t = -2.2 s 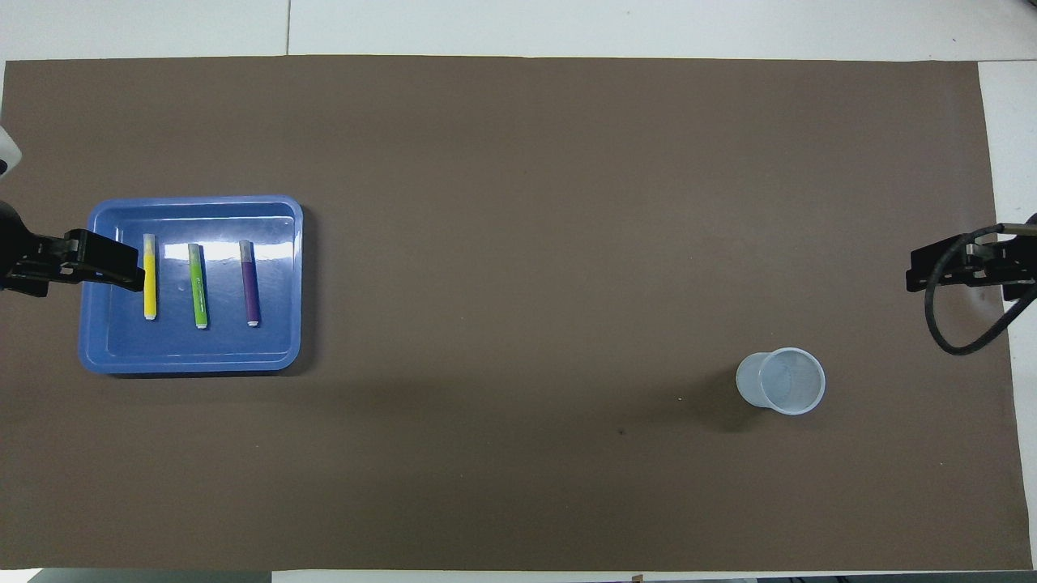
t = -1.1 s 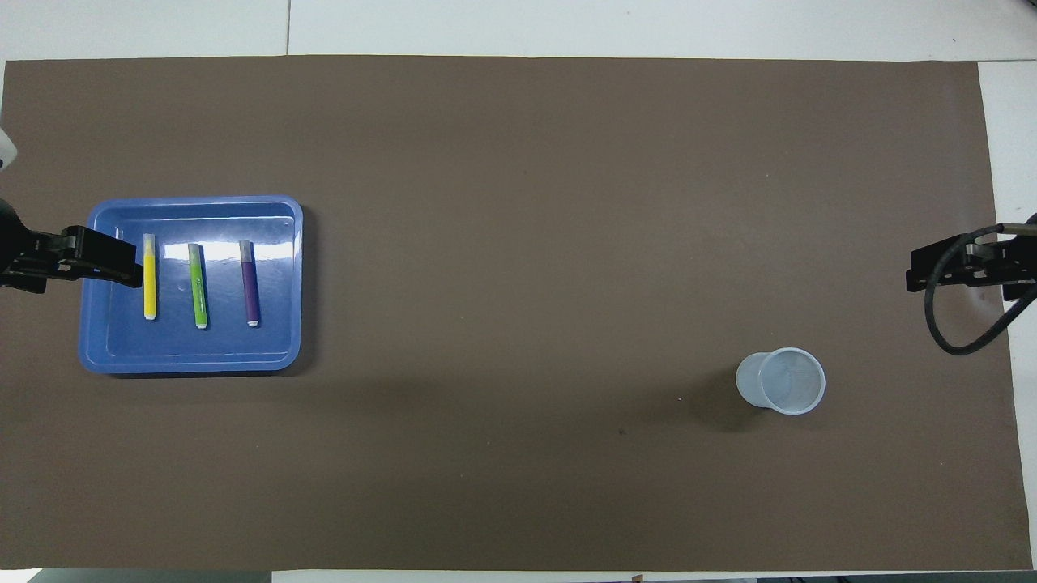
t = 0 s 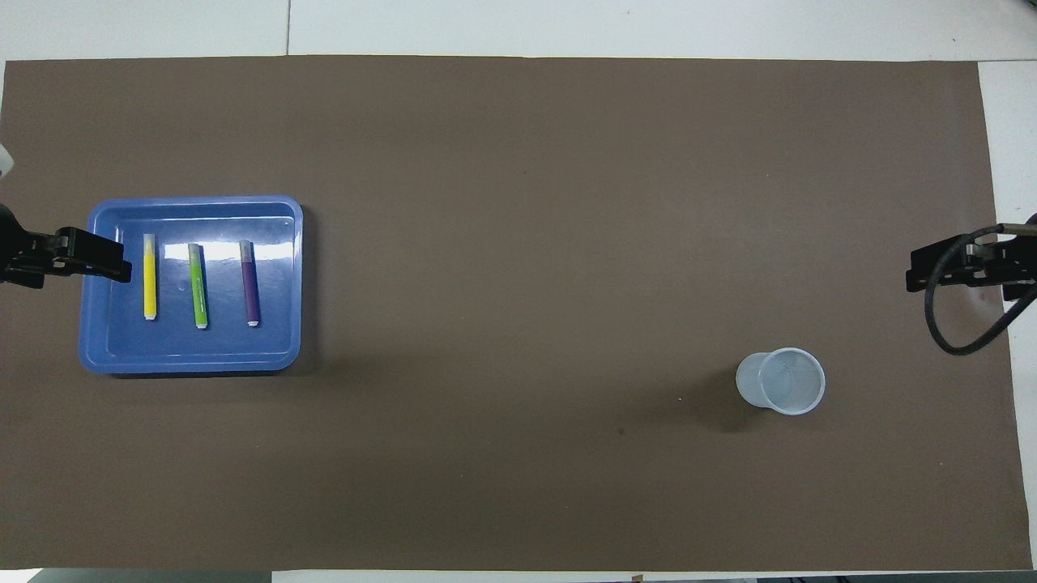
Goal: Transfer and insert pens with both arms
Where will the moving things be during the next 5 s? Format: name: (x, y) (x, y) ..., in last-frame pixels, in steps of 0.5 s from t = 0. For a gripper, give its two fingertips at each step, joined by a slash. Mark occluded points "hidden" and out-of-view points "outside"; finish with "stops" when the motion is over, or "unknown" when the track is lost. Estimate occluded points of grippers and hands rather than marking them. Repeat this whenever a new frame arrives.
yellow pen: (151, 277) (151, 277) (151, 277) (151, 277) (151, 277) (151, 275) (148, 270) (144, 266) (173, 268) (244, 279) (333, 286)
robot's left gripper: (121, 272)/(36, 280) (128, 272)/(61, 273) (168, 272)/(110, 273) (173, 274)/(127, 273) (174, 276)/(132, 275) (162, 277)/(148, 276) (156, 270)/(146, 269) (136, 264)/(125, 264) (172, 257)/(161, 261) (233, 261)/(223, 270) (348, 277)/(340, 291)

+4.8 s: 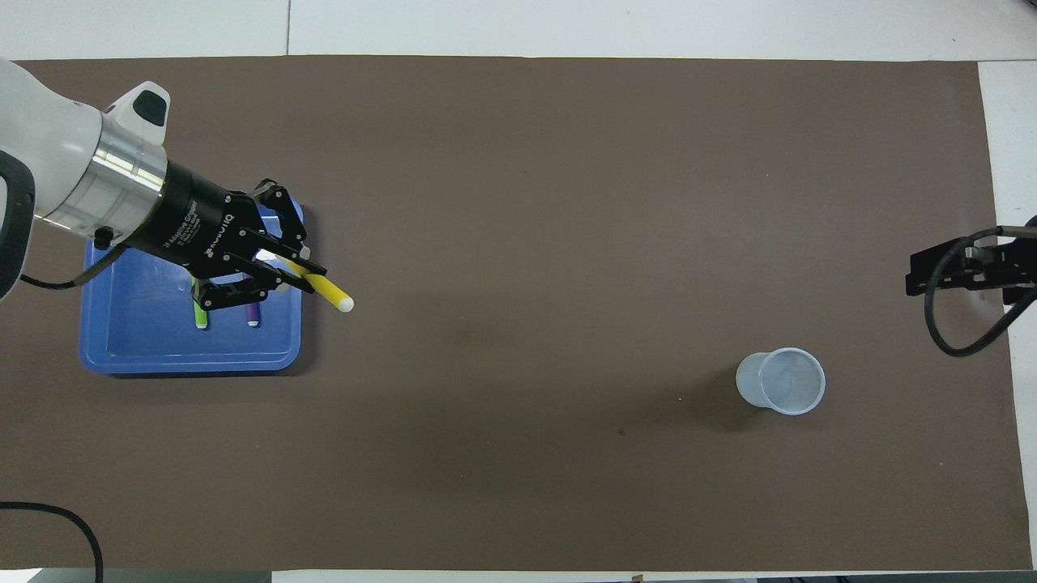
yellow pen: (318, 283) (403, 294) (538, 302) (573, 299) stops
robot's left gripper: (311, 269)/(302, 281) (442, 291)/(437, 306) (532, 294)/(532, 310) (566, 290)/(569, 305) stops
robot's right gripper: (1013, 292)/(919, 284) (1018, 319)/(925, 320) (927, 334)/(854, 334) (776, 317)/(715, 279) (620, 341)/(554, 310) (644, 327)/(585, 308) (628, 314)/(585, 299) (625, 293)/(588, 279) (608, 296)/(584, 288) stops

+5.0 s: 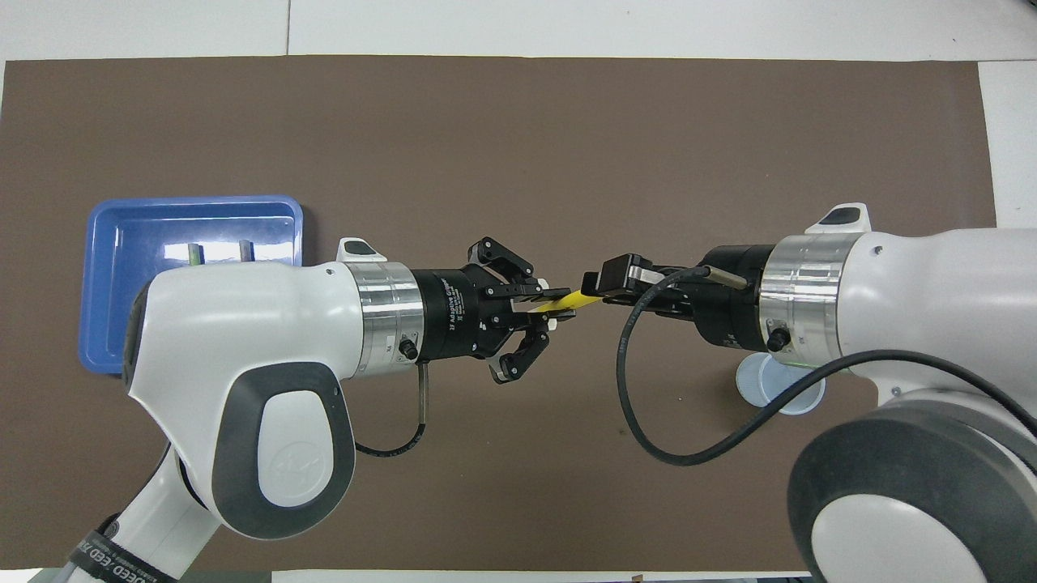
yellow pen: (572, 300) (572, 298) (570, 315) (662, 323) (787, 336) (802, 356) (793, 367) (787, 370) (781, 373) stops
robot's left gripper: (566, 293)/(569, 308) (564, 292)/(568, 307) (554, 267)/(570, 335) (535, 256)/(552, 343) (438, 280)/(418, 355) (301, 265)/(261, 325) (216, 266)/(158, 303) (204, 258)/(145, 275) (221, 262)/(164, 273) (219, 273)/(176, 278) (207, 276)/(193, 278)
robot's right gripper: (606, 289)/(586, 282) (604, 288)/(592, 283) (608, 294)/(596, 290) (741, 294)/(727, 296) (806, 307)/(792, 311) (822, 332)/(809, 337) (811, 336)/(799, 340) (818, 339)/(791, 349) (874, 328)/(804, 351) (884, 341)/(821, 360) (862, 341)/(803, 352)

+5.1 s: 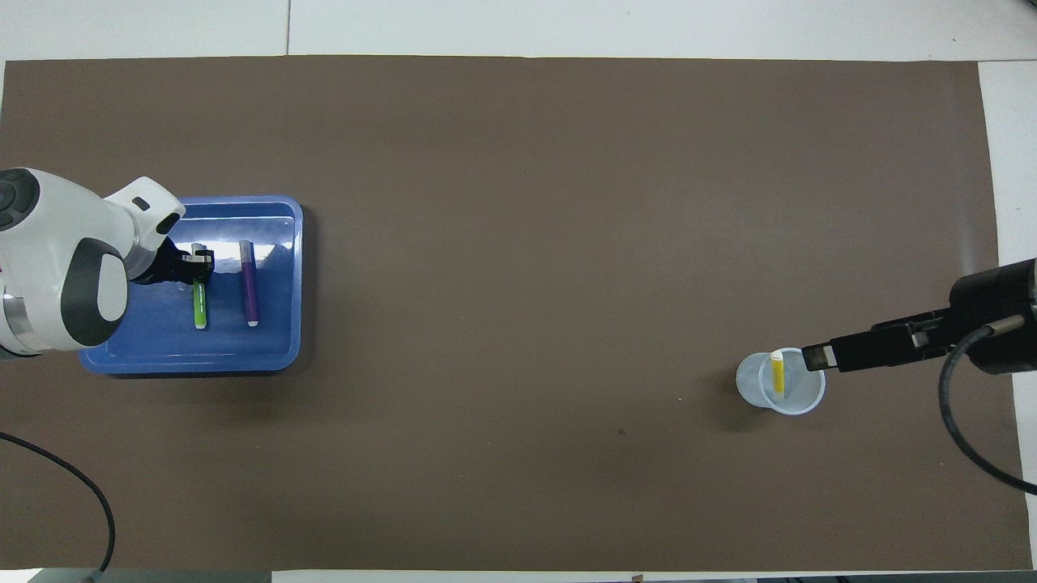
green pen: (199, 287) (197, 284) (188, 271) (267, 272) (403, 316) (450, 330) (465, 338) (469, 338) (474, 340) (475, 339) (487, 349)
robot's left gripper: (205, 276)/(195, 277) (200, 271)/(190, 273) (187, 247)/(176, 251) (248, 252)/(240, 263) (381, 301)/(375, 315) (450, 324)/(447, 339) (453, 330)/(450, 346) (460, 328)/(458, 344) (464, 330)/(462, 345) (468, 329)/(466, 344) (459, 293)/(450, 369)
robot's right gripper: (852, 340)/(793, 348) (737, 339)/(680, 311) (651, 328)/(597, 284) (623, 331)/(573, 281) (565, 350)/(512, 297) (538, 359)/(482, 312) (528, 356)/(482, 321) (520, 352)/(485, 326) (509, 344)/(492, 332) (509, 340)/(498, 332) (541, 353)/(528, 348)

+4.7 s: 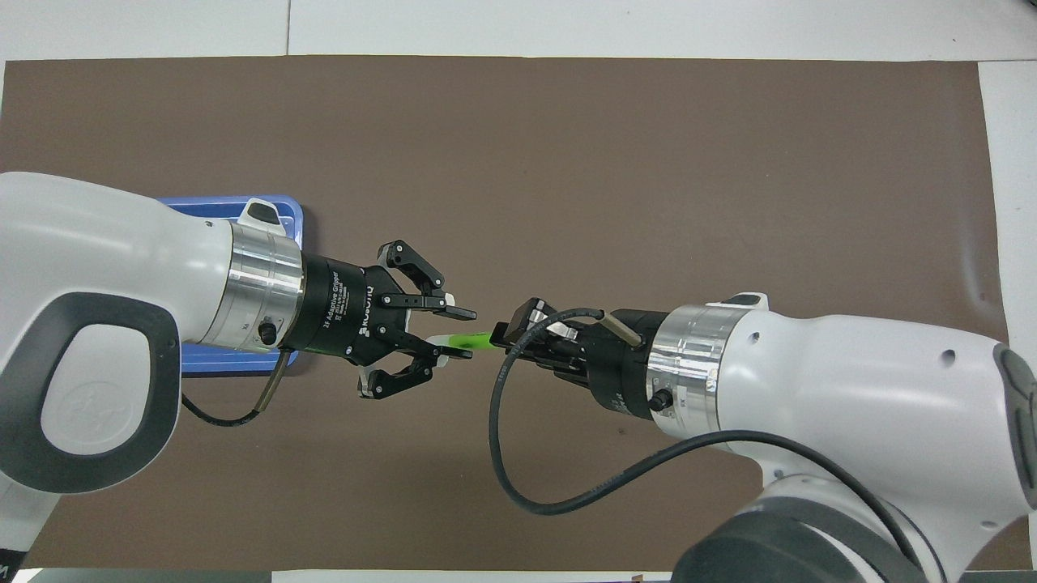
green pen: (473, 342) (505, 355) (704, 352) (793, 362) (789, 373) (789, 373) (779, 372) (778, 372) (778, 372) hidden hidden
purple pen: hidden hidden (250, 283) (250, 283) (250, 283) (250, 283) (250, 283) (253, 283) (256, 283) (249, 268) (275, 262)
robot's left gripper: (469, 318)/(466, 348) (435, 279)/(418, 367) (349, 255)/(320, 332) (254, 269)/(199, 314) (228, 268)/(168, 291) (266, 263)/(211, 279) (273, 272)/(228, 285) (267, 274)/(244, 280) (260, 275)/(251, 277) (255, 256)/(245, 261) (273, 240)/(265, 251)
robot's right gripper: (510, 344)/(498, 336) (616, 346)/(603, 342) (809, 332)/(795, 337) (820, 348)/(808, 354) (812, 360)/(800, 365) (825, 356)/(796, 370) (867, 331)/(800, 367) (807, 336)/(748, 333) (653, 330)/(601, 290) (612, 351)/(559, 308) (602, 355)/(549, 310)

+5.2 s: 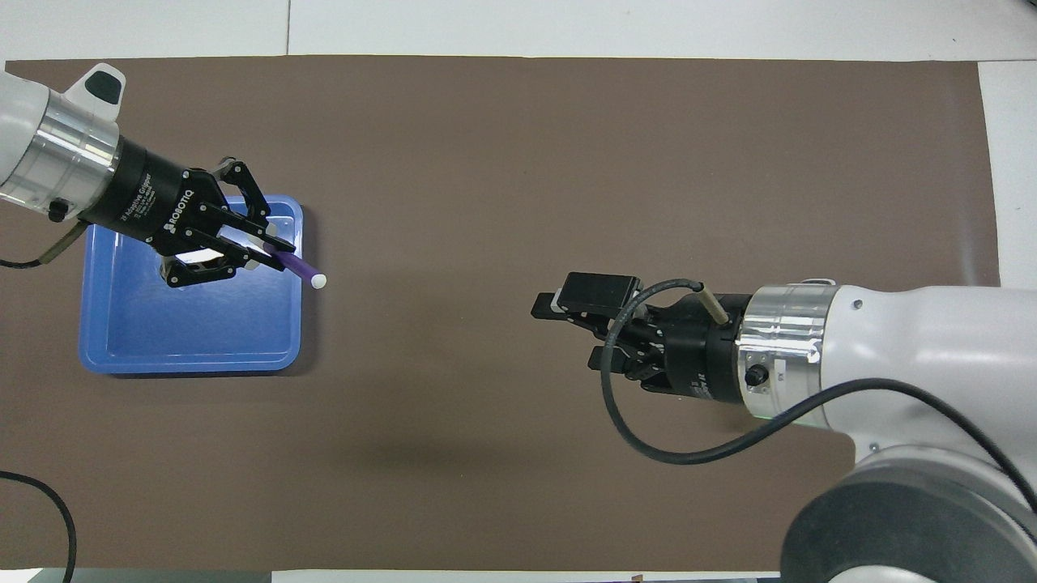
purple pen: (290, 262) (367, 308) (427, 341) (434, 347) (436, 347) (436, 345) (436, 344) (666, 336) (774, 357) (782, 370) (779, 372)
robot's left gripper: (294, 252)/(287, 265) (398, 314)/(394, 329) (424, 329)/(421, 345) (434, 337)/(431, 353) (435, 338)/(432, 353) (434, 337)/(431, 352) (421, 299)/(405, 377) (392, 286)/(358, 366) (362, 269)/(328, 348) (286, 261)/(242, 328) (183, 267)/(103, 300)
robot's right gripper: (573, 360)/(519, 311) (523, 356)/(472, 302) (495, 367)/(446, 322) (483, 363)/(444, 330) (474, 351)/(454, 334) (470, 346)/(459, 337) (535, 344)/(522, 338) (776, 321)/(762, 325) (802, 349)/(790, 356) (806, 351)/(795, 358) (825, 339)/(786, 365)

